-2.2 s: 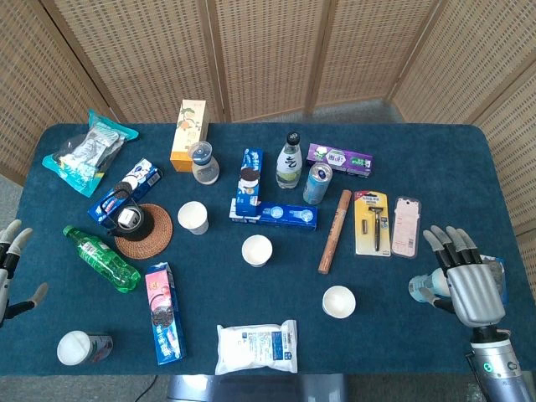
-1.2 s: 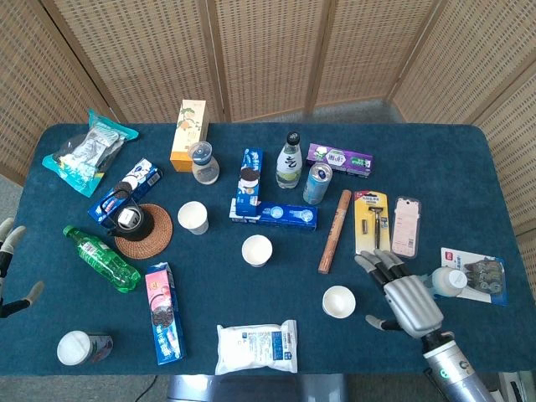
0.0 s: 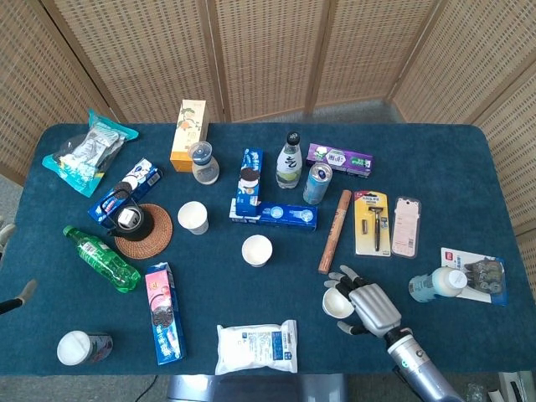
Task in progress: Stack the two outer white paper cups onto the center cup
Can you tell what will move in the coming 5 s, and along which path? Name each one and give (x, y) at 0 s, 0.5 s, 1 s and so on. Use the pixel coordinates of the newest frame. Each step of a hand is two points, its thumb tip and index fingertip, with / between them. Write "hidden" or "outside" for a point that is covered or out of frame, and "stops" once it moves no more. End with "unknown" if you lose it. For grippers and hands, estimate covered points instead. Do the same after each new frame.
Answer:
white paper cup: (338, 302) (337, 305) (313, 281) (277, 259) (256, 251) (250, 247) (255, 250) stops
left robot hand: (34, 281)/(14, 224) (35, 281)/(15, 225) (36, 281)/(16, 226) (36, 281)/(16, 226) (34, 281)/(13, 225) (30, 281)/(9, 224) (30, 280)/(9, 224) (28, 279)/(6, 224) stops
right robot hand: (338, 323)/(325, 283) (336, 319)/(326, 291) (313, 294)/(302, 266) (279, 273)/(268, 244) (256, 264)/(247, 235) (248, 259)/(241, 230) (259, 262)/(245, 230) (261, 264)/(241, 221) (285, 257)/(267, 212) (336, 245)/(328, 197) (386, 246)/(390, 197)

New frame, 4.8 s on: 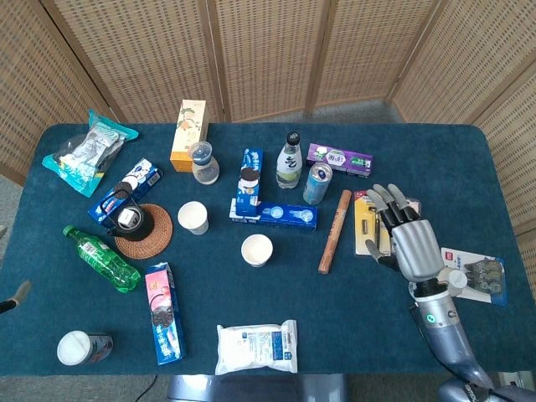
left robot hand: (29, 282)/(6, 227) (18, 276)/(0, 219) (24, 261)/(5, 205) (73, 250)/(68, 194) (126, 240)/(137, 190) (161, 237)/(173, 192) (187, 239)/(198, 193) (193, 234)/(204, 192) (195, 231)/(202, 199) stops
right robot hand: (368, 241)/(368, 191) (415, 254)/(423, 205) (424, 256)/(435, 208) (428, 255)/(443, 206) (428, 254)/(446, 204) (425, 254)/(442, 204) (428, 253)/(446, 203) (430, 252)/(447, 203) (432, 250)/(450, 203) (431, 251)/(448, 203) (429, 252)/(445, 205)

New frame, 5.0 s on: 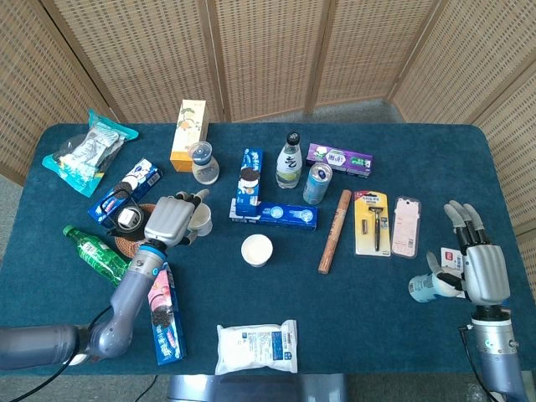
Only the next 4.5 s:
white paper cup: (198, 219) (222, 223) (250, 231) (258, 238) (258, 242) (258, 247) stops
left robot hand: (196, 233)/(202, 199) (217, 238)/(222, 202) (246, 246)/(253, 209) (254, 253)/(262, 217) (254, 256)/(265, 219) (251, 259)/(271, 214) (236, 254)/(255, 205) (178, 255)/(190, 203) (79, 277)/(69, 223) (47, 284)/(29, 230)

